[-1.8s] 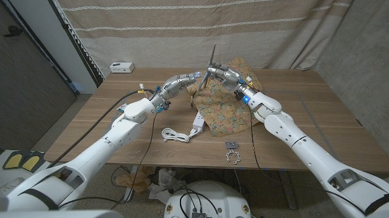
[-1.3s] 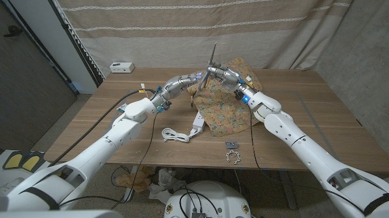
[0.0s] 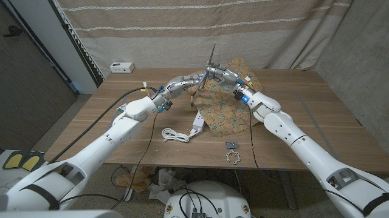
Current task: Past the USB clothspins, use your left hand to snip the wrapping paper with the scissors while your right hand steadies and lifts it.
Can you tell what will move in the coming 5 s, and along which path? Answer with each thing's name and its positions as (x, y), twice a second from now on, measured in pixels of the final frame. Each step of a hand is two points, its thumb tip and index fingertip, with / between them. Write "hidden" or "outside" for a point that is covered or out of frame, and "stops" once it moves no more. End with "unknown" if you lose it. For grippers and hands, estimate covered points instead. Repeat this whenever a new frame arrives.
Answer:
left robot hand: (200, 81)/(205, 74) (200, 81)/(206, 76) (200, 82)/(207, 76) (201, 83)/(207, 77) (202, 84)/(208, 79) stops

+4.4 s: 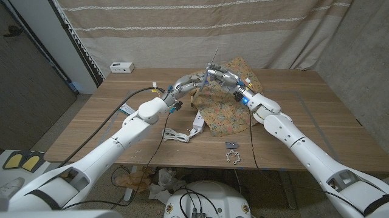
grey and yellow scissors: (207, 73) (208, 73) (208, 73) (208, 72) (207, 72) (208, 74) (204, 71) (200, 66) (197, 61) stops
left robot hand: (204, 84)/(210, 81) (205, 83)/(210, 79) (205, 82)/(210, 79) (205, 81)/(210, 79) (204, 81)/(210, 79) (204, 81)/(210, 78) (201, 79)/(208, 75) (199, 76)/(207, 72) (196, 74)/(208, 68) (194, 72)/(209, 66) (194, 72)/(210, 65)
right robot hand: (208, 71)/(209, 65) (209, 71)/(210, 65) (209, 71)/(210, 64) (209, 71)/(210, 64) (208, 70)/(207, 65) (212, 68)/(207, 63) (219, 64)/(211, 62) (227, 59)/(217, 61) (230, 58)/(220, 61) stops

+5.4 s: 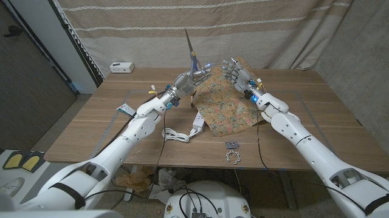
grey and yellow scissors: (194, 59) (188, 58) (186, 58) (184, 58) (183, 60) (182, 62) stops
robot's right hand: (226, 58) (225, 58) (225, 59) (224, 63) stops

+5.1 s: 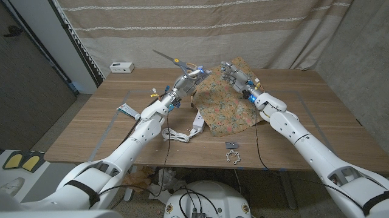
grey and yellow scissors: (181, 64) (181, 63) (181, 61) (181, 57) (178, 57) (177, 57) (176, 57) (177, 56) (175, 56) (170, 56) (168, 58)
left robot hand: (188, 75)/(202, 67) (188, 74)/(201, 67) (187, 73)/(200, 66) (184, 70)/(197, 65) (180, 70)/(197, 62) (178, 70)/(196, 62) (178, 70)/(196, 62) (179, 69)/(197, 62) (176, 69)/(196, 64) (171, 68)/(194, 64) (168, 68)/(190, 67)
right robot hand: (226, 63)/(221, 62) (227, 62)/(223, 61) (229, 62)/(224, 60) (229, 60)/(225, 59) (229, 59)/(224, 59) (229, 59)/(224, 58) (230, 59)/(225, 58) (232, 58)/(227, 58) stops

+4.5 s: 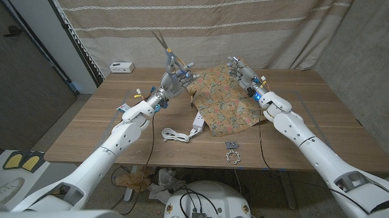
grey and yellow scissors: (170, 56) (168, 58) (165, 60) (164, 62) (163, 64) (160, 67) (156, 70) (152, 74) (151, 75) (153, 78) (156, 80)
left robot hand: (171, 68)/(194, 64) (168, 68)/(190, 67) (165, 69)/(187, 71) (163, 70)/(185, 74) (162, 71)/(183, 77) (160, 72)/(181, 80) (157, 71)/(178, 83) (154, 72)/(173, 87) (155, 72)/(172, 88) (158, 74)/(173, 91) (161, 76)/(173, 94)

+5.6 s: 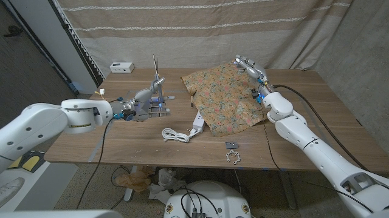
right robot hand: (236, 59)/(236, 56) (235, 62)/(237, 57) (230, 66)/(235, 59) (224, 70)/(232, 60) (219, 73)/(230, 62) (214, 76)/(227, 64) (210, 79)/(225, 65) (207, 80)/(223, 65) (203, 83)/(219, 63) (199, 84)/(216, 63) (197, 85)/(213, 63)

